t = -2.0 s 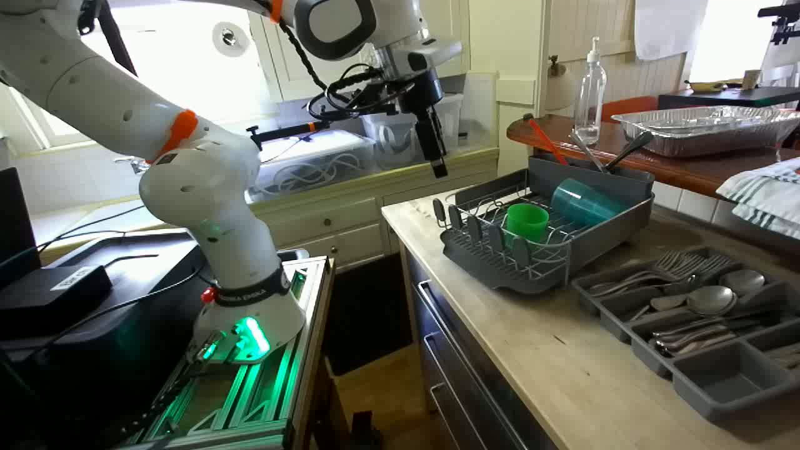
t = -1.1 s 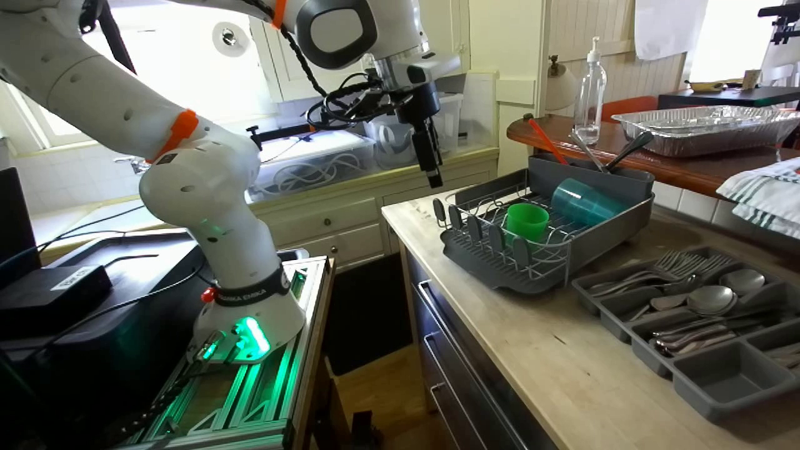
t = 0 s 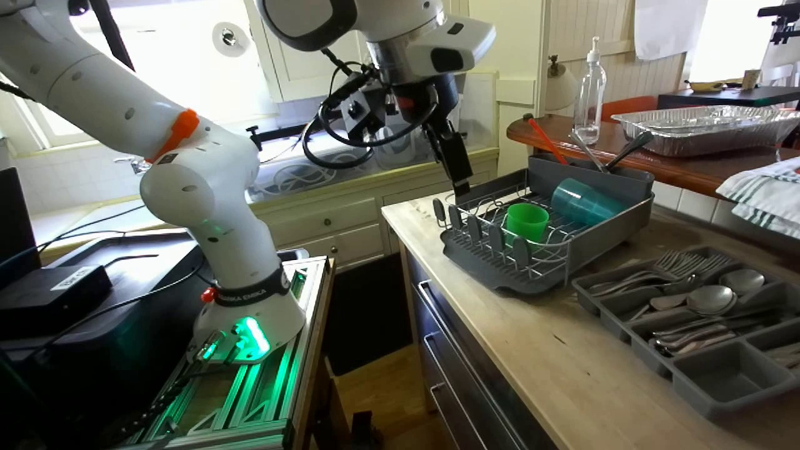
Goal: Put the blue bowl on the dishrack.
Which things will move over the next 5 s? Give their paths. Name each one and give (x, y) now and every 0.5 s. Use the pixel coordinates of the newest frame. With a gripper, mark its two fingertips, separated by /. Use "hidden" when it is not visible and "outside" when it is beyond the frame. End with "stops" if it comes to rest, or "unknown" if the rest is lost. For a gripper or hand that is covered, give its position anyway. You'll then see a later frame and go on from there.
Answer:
gripper: (463, 194)/(443, 164) (499, 205)/(481, 164) (509, 211)/(491, 170) (543, 264)/(512, 209) (613, 300)/(553, 239) (627, 303)/(563, 241) (661, 365)/(582, 293) outside/(643, 365) outside/(665, 402) outside/(673, 434) outside

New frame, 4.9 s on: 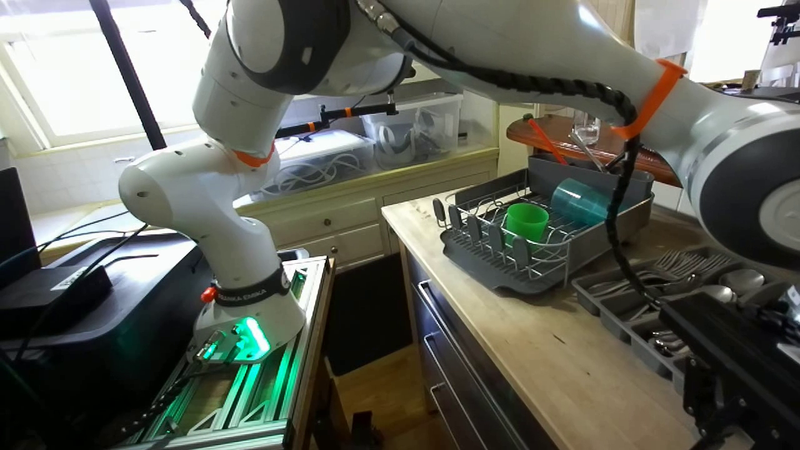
blue bowl: hidden hidden hidden (712, 191) (651, 173) (598, 153) (577, 137) (540, 137) (504, 155) (495, 157) (492, 157)
gripper: outside outside (755, 323)/(751, 321) (641, 163)/(638, 162) (564, 136)/(562, 135) (562, 138)/(560, 137) (549, 121)/(547, 121) (518, 130)/(517, 130) (485, 150)/(484, 150) (483, 145)/(482, 145) (479, 146)/(478, 145)

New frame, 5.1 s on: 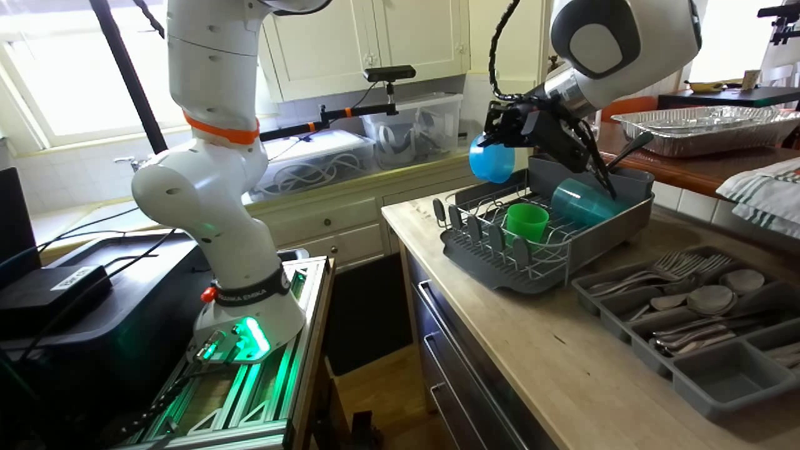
blue bowl: (491, 157) (487, 171) (480, 177) (470, 173) (460, 169) (465, 176) (477, 183) (479, 185) (478, 189) (477, 197) (477, 204)
green cup: (526, 225) (526, 225) (526, 225) (526, 225) (526, 225) (526, 225) (526, 225) (526, 225) (529, 228) (535, 232) (541, 237)
gripper: (478, 147)/(477, 146) (475, 152)/(474, 151) (466, 163)/(465, 162) (460, 159)/(459, 158) (451, 152)/(450, 151) (457, 155)/(454, 150) (469, 163)/(458, 136) (471, 166)/(458, 128) (474, 168)/(460, 132) (484, 179)/(471, 144) (499, 180)/(485, 144)

